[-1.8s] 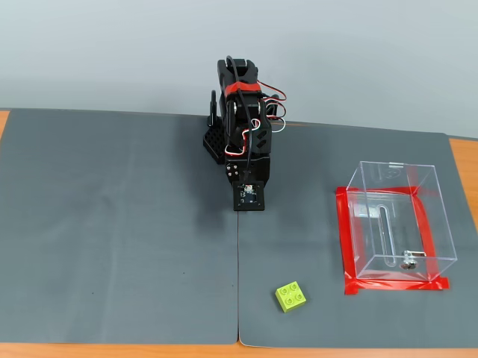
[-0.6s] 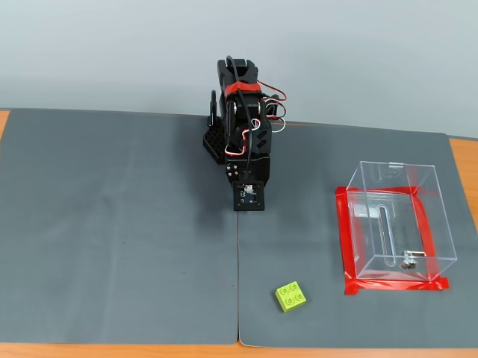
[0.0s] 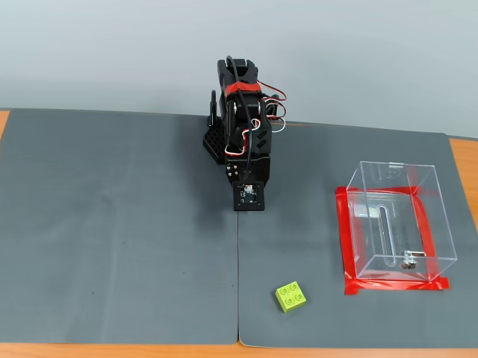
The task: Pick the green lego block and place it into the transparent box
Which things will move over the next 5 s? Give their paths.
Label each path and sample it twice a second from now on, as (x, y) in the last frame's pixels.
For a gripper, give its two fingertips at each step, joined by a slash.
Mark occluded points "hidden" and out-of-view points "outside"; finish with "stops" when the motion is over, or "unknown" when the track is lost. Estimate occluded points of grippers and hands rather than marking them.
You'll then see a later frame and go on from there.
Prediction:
gripper: (248, 213)/(248, 213) (248, 213)/(248, 213) (252, 213)/(252, 213) (261, 209)/(261, 209) (271, 225)/(271, 225) (293, 252)/(292, 252) (298, 274)/(265, 286) (306, 285)/(271, 300) (321, 292)/(289, 310) (323, 292)/(291, 310) (304, 299)/(270, 314)

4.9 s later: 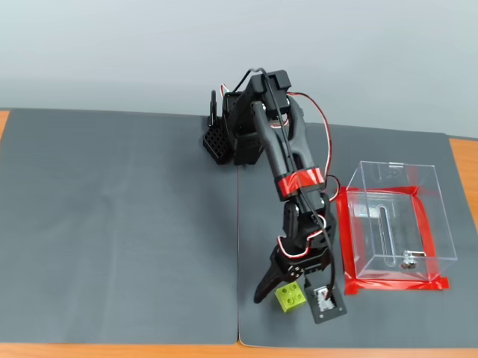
green lego block: (291, 297) (291, 297) (291, 297) (292, 296) (296, 294) (309, 280) (331, 246) (391, 213) (399, 211) (406, 207) (393, 236)
gripper: (307, 298)/(273, 313) (302, 297)/(269, 313) (302, 297)/(269, 312) (302, 298)/(289, 304) (302, 297)/(290, 303) (320, 284)/(306, 290) (331, 254)/(317, 260) (395, 216)/(387, 225) (408, 200)/(404, 210) (415, 201)/(411, 215) (415, 201)/(411, 212)

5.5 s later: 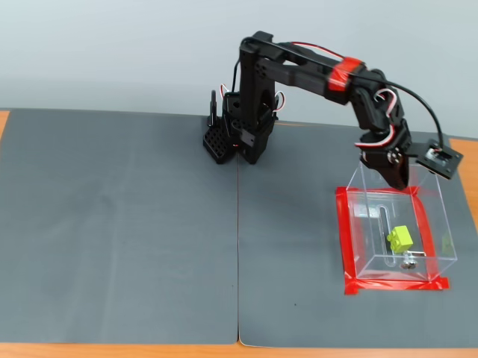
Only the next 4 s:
gripper: (410, 191)/(410, 192) (357, 184)/(357, 184) (275, 193)/(275, 193) (251, 210)/(251, 210) (254, 224)/(254, 224) (251, 220)/(251, 220) (249, 214)/(249, 214) stops

